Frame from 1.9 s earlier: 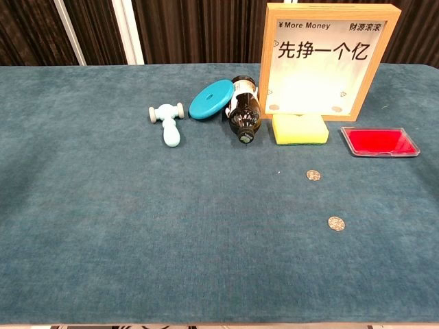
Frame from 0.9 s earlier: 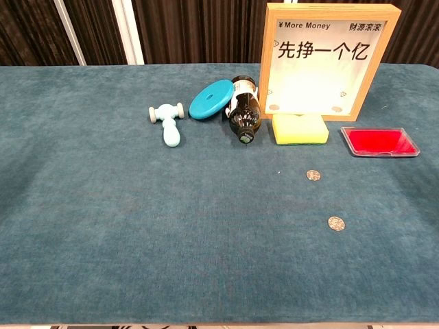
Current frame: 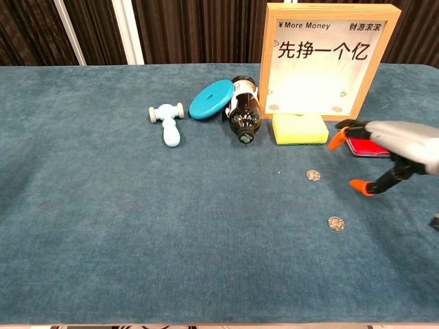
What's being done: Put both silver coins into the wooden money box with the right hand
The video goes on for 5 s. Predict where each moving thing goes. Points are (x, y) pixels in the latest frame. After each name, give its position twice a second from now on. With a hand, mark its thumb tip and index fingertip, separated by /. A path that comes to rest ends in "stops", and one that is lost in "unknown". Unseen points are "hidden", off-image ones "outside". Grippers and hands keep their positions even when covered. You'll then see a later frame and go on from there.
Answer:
silver coin: (313, 175) (313, 175) (313, 175) (313, 175) (313, 175) (313, 175) (313, 174) (313, 173) (316, 176) (318, 174) (320, 167)
right robot hand: (351, 183)/(331, 147) (334, 185)/(316, 159) (324, 189)/(307, 168) (320, 190)/(304, 170) (320, 189)/(304, 169) (322, 188)/(306, 168) (323, 190)/(308, 171) (320, 185)/(309, 173) (316, 181)/(309, 173) (316, 176)/(312, 171) (318, 170)/(314, 165)

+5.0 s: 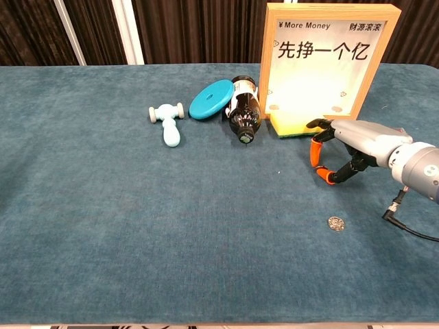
silver coin: (320, 167) (321, 167) (323, 160) (343, 115) hidden hidden hidden hidden hidden hidden hidden
right robot hand: (318, 170)/(314, 165) (319, 170)/(317, 166) (322, 164)/(320, 160) (344, 118)/(341, 113) outside outside outside outside outside outside (346, 0)/(342, 0)

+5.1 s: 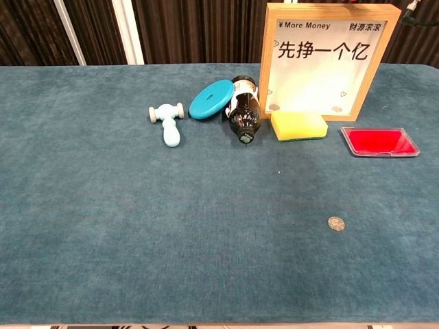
silver coin: hidden (341, 0) (341, 1) (340, 3) (341, 3) (325, 66) (314, 108) stops
right robot hand: (346, 0)/(342, 0) (344, 0)/(341, 0) (343, 0)/(339, 0) (342, 1)/(339, 0) (342, 1)/(339, 0) (342, 1)/(338, 0) outside (416, 0)/(405, 0) outside (431, 180)/(412, 140) (392, 208)/(370, 174)

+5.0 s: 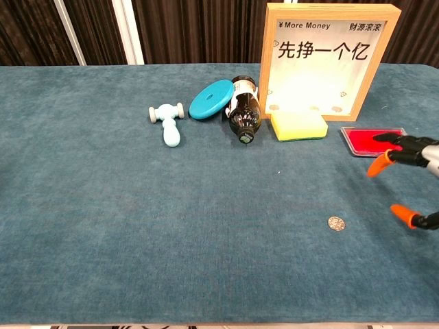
right robot hand: (392, 208)/(370, 174) (368, 227)/(347, 198) (355, 230)/(338, 208) (351, 234)/(334, 212) (349, 235)/(333, 215) (349, 236)/(335, 218) (349, 237)/(335, 219) (346, 236)/(334, 219) (342, 233)/(333, 219) (340, 230)/(333, 218) (338, 227)/(333, 217)

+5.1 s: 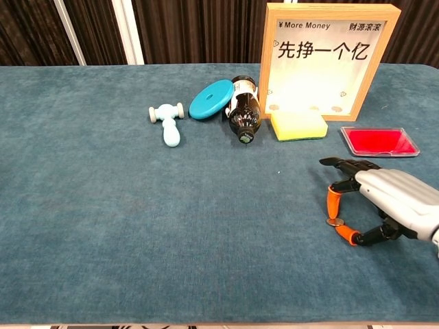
silver coin: (335, 221) (335, 218) (333, 215) (332, 212) (332, 210) (333, 193) (356, 109) (379, 1) hidden hidden (346, 0)
right robot hand: (338, 227)/(333, 217) (333, 220)/(328, 211) (331, 217)/(328, 210) (331, 215)/(329, 210) (331, 213)/(330, 208) (333, 197)/(332, 191) (358, 111)/(355, 106) (383, 1)/(379, 0) outside outside (349, 0)/(345, 0)

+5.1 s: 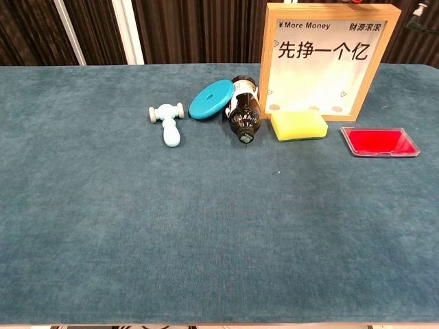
silver coin: (346, 0) (343, 1) (341, 1) (338, 1) (337, 1) (336, 2) (335, 2) (334, 3) (314, 63) (297, 105) (292, 108)
right robot hand: (349, 0)/(345, 0) (346, 0)/(342, 0) (343, 0)/(339, 0) (340, 1)/(337, 0) (339, 0)/(336, 0) (338, 0)/(334, 0) (337, 1)/(334, 0) (336, 2)/(333, 0) (335, 3)/(331, 0) outside outside

